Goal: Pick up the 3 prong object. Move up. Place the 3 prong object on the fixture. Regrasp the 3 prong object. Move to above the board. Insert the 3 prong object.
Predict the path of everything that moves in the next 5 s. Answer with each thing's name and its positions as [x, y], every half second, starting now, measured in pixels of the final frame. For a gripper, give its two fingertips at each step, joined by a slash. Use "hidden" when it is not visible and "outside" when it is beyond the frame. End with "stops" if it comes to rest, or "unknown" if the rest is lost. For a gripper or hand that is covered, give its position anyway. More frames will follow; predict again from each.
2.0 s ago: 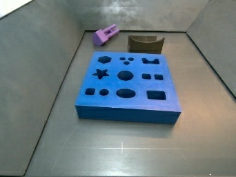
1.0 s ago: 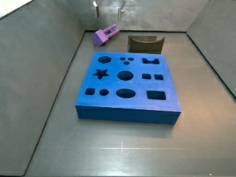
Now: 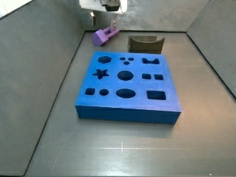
purple three-prong object: [105, 35] [105, 35] [105, 35] [105, 35] [105, 35] [105, 35] [105, 34] [105, 27] [105, 17] [104, 7] [104, 0]
gripper: [112, 29]/[96, 26] [113, 32]/[97, 29] [119, 36]/[103, 32] [118, 40]/[103, 36] [114, 39]/[106, 36] [114, 38]/[107, 36] [114, 38]/[107, 36] [115, 31]/[108, 30] [115, 21]/[108, 20] [115, 11]/[108, 10] outside

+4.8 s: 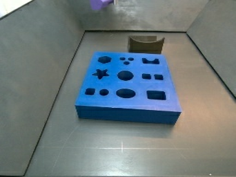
purple three-prong object: [103, 1] [105, 0] [123, 1] [136, 3] [149, 2] [150, 0] [150, 1] [149, 6] [149, 22] [150, 34] [150, 35]
gripper: [115, 3]/[107, 3] outside [130, 2]/[119, 2] [140, 4]/[129, 4] [150, 5]/[139, 5] [156, 5]/[144, 5] [156, 5]/[145, 5] [154, 15]/[143, 16] [153, 35]/[143, 35] [159, 42]/[137, 42] [162, 28]/[139, 29]

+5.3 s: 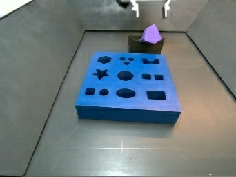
gripper: [165, 17]/[141, 18] [173, 2]/[145, 2] outside outside outside outside outside outside [164, 13]/[138, 13] [161, 32]/[137, 32] [159, 44]/[137, 44]

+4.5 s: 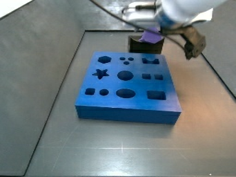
purple three-prong object: [150, 35] hidden hidden hidden hidden hidden hidden hidden [115, 0] [119, 2] [134, 10]
gripper: [161, 32]/[137, 32] [159, 44]/[137, 44] [154, 34]/[143, 34] [155, 14]/[143, 14] outside outside outside outside outside outside outside

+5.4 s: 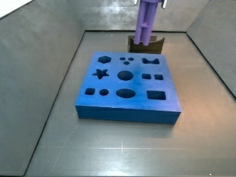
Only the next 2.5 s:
purple three-prong object: [146, 16] [143, 18] [138, 24] [136, 26] [128, 26] [129, 32]
gripper: [159, 8]/[143, 6] [153, 12]/[138, 9] [144, 24]/[131, 20] [139, 25]/[130, 21] [128, 25]/[120, 20] [130, 32]/[122, 26]

